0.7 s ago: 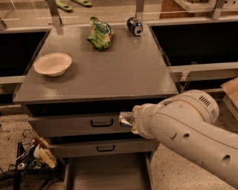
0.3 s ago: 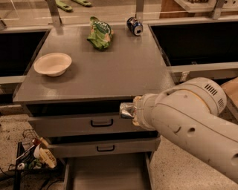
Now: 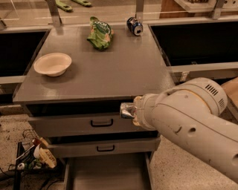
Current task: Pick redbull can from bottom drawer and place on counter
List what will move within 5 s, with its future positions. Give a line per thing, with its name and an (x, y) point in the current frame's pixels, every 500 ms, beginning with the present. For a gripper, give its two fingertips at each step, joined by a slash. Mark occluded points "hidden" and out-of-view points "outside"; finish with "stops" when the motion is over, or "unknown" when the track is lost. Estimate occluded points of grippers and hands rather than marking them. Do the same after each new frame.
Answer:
silver and blue Red Bull can: (138, 111) (138, 96) (134, 77) (133, 77) (132, 77) (132, 77) (131, 76) (129, 76) (128, 76) stops
robot gripper: (135, 122)/(135, 103) (134, 107)/(135, 88) (130, 86)/(131, 69) (129, 87)/(129, 69) (128, 87)/(129, 69) (128, 86)/(128, 69) (127, 85)/(127, 68) (125, 85)/(126, 69) (123, 84)/(124, 69) stops

